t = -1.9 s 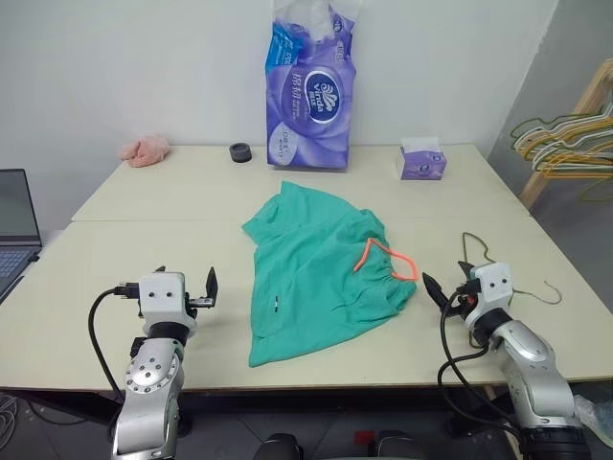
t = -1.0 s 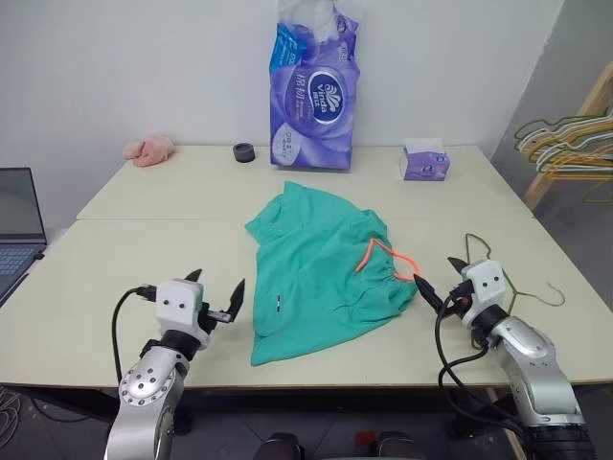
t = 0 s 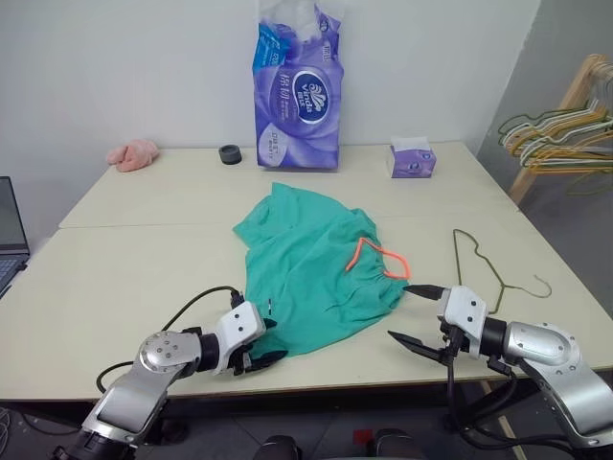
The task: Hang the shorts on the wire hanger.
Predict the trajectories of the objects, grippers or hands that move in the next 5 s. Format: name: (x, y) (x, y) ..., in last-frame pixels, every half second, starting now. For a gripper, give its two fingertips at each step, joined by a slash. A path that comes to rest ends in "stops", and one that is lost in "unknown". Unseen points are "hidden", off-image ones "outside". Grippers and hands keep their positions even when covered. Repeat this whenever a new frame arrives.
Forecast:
green shorts with orange drawstring: (312, 273) (309, 260) (306, 266) (306, 280) (287, 144) (285, 211) (286, 277) (299, 310) (306, 315) (304, 317) (298, 318)
olive green wire hanger: (483, 286) (480, 284) (477, 283) (474, 282) (468, 276) (457, 274) (454, 274) (464, 278) (469, 280) (469, 280) (462, 278)
left gripper: (277, 323)/(287, 353) (265, 303)/(271, 312) (257, 318)/(262, 322) (249, 344)/(254, 349) (198, 69)/(201, 75) (216, 235)/(219, 240) (228, 377)/(232, 383) (233, 395)/(238, 408) (258, 351)/(260, 394) (298, 306)/(303, 352) (317, 285)/(324, 328)
right gripper: (388, 332)/(403, 287) (390, 311)/(394, 271) (388, 304)/(386, 282) (392, 303)/(388, 298) (363, 103)/(361, 98) (361, 189)/(358, 183) (367, 277)/(364, 272) (388, 332)/(384, 328) (415, 327)/(408, 294) (462, 302)/(470, 282) (478, 287)/(491, 279)

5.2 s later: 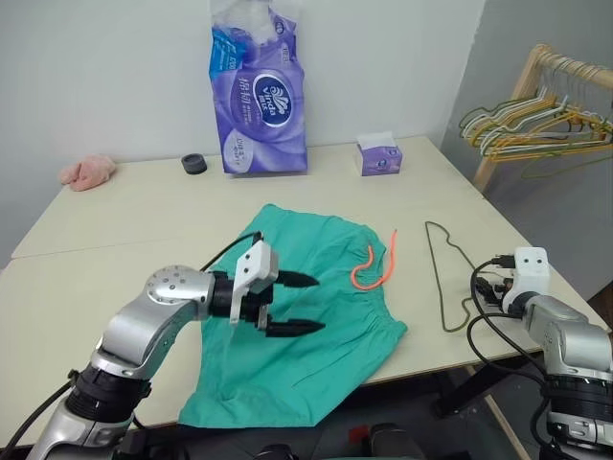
olive green wire hanger: (458, 276) (463, 276) (471, 276) (418, 245) (348, 258) (334, 261) (331, 263) (335, 265) (345, 273) (345, 277) (366, 276)
left gripper: (319, 283)/(326, 325) (317, 257)/(327, 296) (307, 243)/(321, 279) (264, 218)/(285, 245) (276, 259)/(287, 291) (291, 289)/(296, 312) (297, 298)/(300, 303) (294, 297)/(297, 302) (296, 299)/(299, 303) (299, 295)/(301, 302) (292, 272)/(298, 288)
right gripper: (476, 285)/(486, 278) (468, 280)/(475, 274) (466, 273)/(470, 268) (419, 217)/(421, 212) (356, 239)/(356, 235) (342, 242)/(342, 238) (346, 251)/(347, 240) (383, 288)/(384, 250) (397, 302)/(397, 265) (393, 296)/(394, 288) (408, 307)/(410, 302)

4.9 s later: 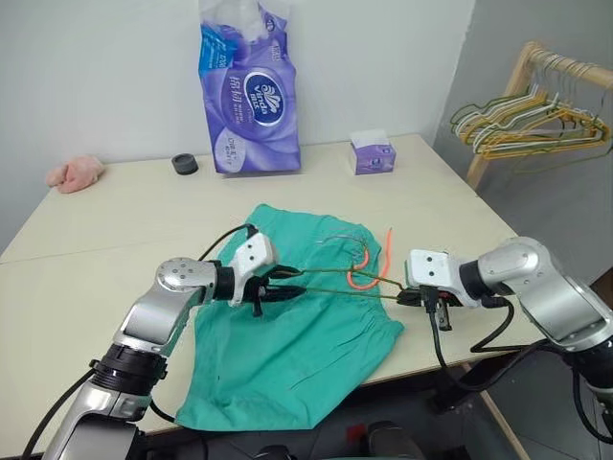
green shorts with orange drawstring: (289, 321) (290, 323) (286, 325) (287, 326) (287, 326) (285, 327) (284, 326) (282, 313) (279, 316) (275, 326) (274, 328)
olive green wire hanger: (348, 275) (440, 278) (452, 291) (444, 287) (435, 280) (409, 269) (374, 260) (362, 231) (345, 237) (315, 257) (309, 261)
left gripper: (302, 272)/(306, 289) (254, 271)/(262, 280) (259, 265)/(267, 274) (260, 269)/(268, 279) (259, 269)/(267, 279) (258, 269)/(265, 278) (259, 266)/(266, 276) (249, 235)/(262, 247) (242, 201)/(261, 229) (267, 229)/(267, 272) (265, 249)/(264, 287)
right gripper: (397, 300)/(397, 295) (456, 333)/(458, 329) (468, 353)/(470, 348) (462, 346)/(464, 341) (449, 339)/(451, 334) (421, 323)/(424, 320) (383, 311)/(386, 308) (374, 278)/(377, 274) (371, 277)/(374, 273) (357, 283)/(359, 278) (355, 285)/(358, 279)

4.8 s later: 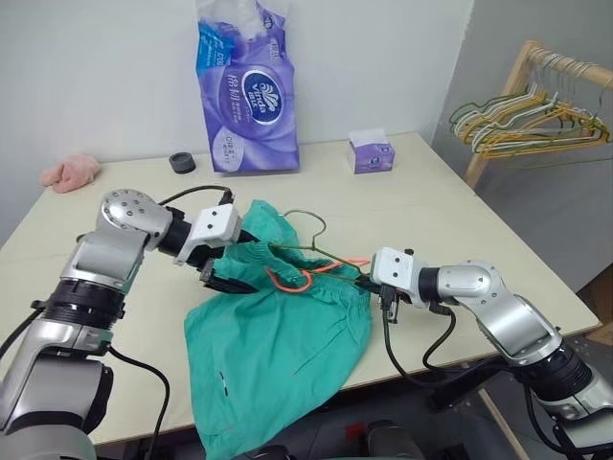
green shorts with orange drawstring: (274, 328) (273, 328) (273, 329) (272, 329) (272, 329) (273, 328) (281, 324) (289, 322) stops
olive green wire hanger: (310, 260) (308, 263) (306, 264) (303, 260) (300, 255) (297, 252) (295, 253) (290, 254) (280, 259) (280, 254) (283, 249)
left gripper: (261, 241)/(259, 290) (271, 261)/(272, 281) (276, 271)/(279, 276) (274, 268)/(277, 273) (272, 265)/(276, 269) (270, 263)/(274, 268) (267, 264)/(271, 269) (261, 266)/(265, 270) (252, 269)/(256, 273) (253, 265)/(257, 268) (257, 261)/(261, 264)
right gripper: (354, 284)/(357, 279) (356, 288)/(358, 280) (406, 286)/(408, 257) (389, 301)/(399, 275) (372, 317)/(390, 293) (360, 323)/(382, 303) (367, 306)/(377, 296) (378, 294)/(382, 289) (392, 287)/(396, 284) (363, 292)/(383, 278) (335, 294)/(361, 275)

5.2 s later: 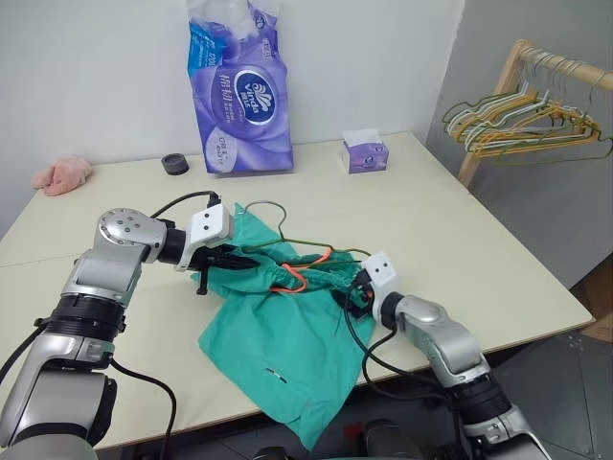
green shorts with orange drawstring: (286, 322) (295, 313) (308, 310) (312, 309) (314, 310) (319, 312) (321, 311) (322, 309) (326, 311) (332, 316) (329, 310)
olive green wire hanger: (283, 249) (282, 246) (282, 245) (278, 249) (279, 252) (284, 251) (289, 250) (297, 255) (304, 259) (318, 266) (318, 265)
left gripper: (257, 261)/(261, 264) (257, 260)/(261, 264) (256, 260)/(260, 264) (253, 263)/(256, 267) (252, 264)/(256, 268) (257, 259)/(260, 263) (264, 256)/(267, 260) (272, 263)/(275, 266) (277, 264)/(280, 268) (284, 268)/(287, 272) (287, 267)/(290, 271)
right gripper: (330, 291)/(355, 275) (354, 277)/(359, 272) (374, 275)/(378, 271) (379, 273)/(383, 269) (379, 279)/(382, 274) (384, 284)/(386, 279) (380, 278)/(382, 274) (367, 282)/(368, 276) (373, 294)/(377, 279) (383, 310)/(395, 275) (369, 295)/(376, 266)

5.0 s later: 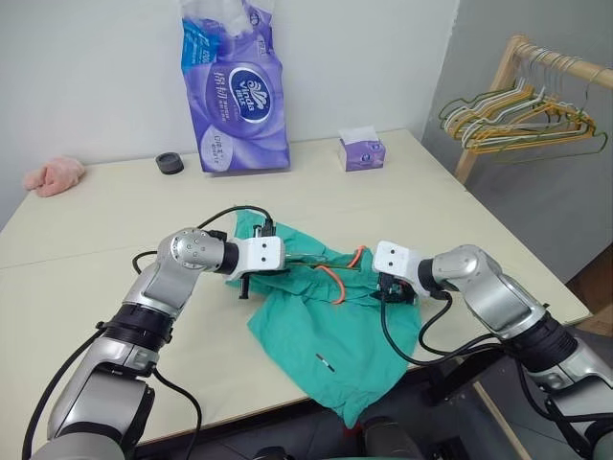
green shorts with orange drawstring: (329, 310) (330, 309) (329, 307) (329, 307) (331, 309) (333, 317) (337, 319) (339, 319) (340, 319) (362, 319) (452, 302)
olive green wire hanger: (318, 265) (321, 263) (320, 258) (319, 258) (322, 260) (329, 268) (334, 272) (337, 271) (339, 269) (379, 259) (512, 244)
left gripper: (287, 267)/(290, 271) (289, 262)/(292, 265) (254, 230)/(267, 254) (250, 249)/(265, 273) (260, 259)/(264, 264) (254, 260)/(258, 265) (254, 264)/(258, 269) (255, 261)/(260, 268) (255, 251)/(262, 266) (260, 225)/(271, 241) (377, 264)/(376, 292)
right gripper: (369, 295)/(376, 266) (372, 285)/(374, 279) (381, 284)/(383, 278) (381, 284)/(383, 279) (383, 290)/(384, 284) (385, 300)/(387, 295) (391, 305)/(392, 300) (393, 306)/(395, 301) (394, 305)/(396, 300) (421, 304)/(424, 300) (530, 310)/(533, 305)

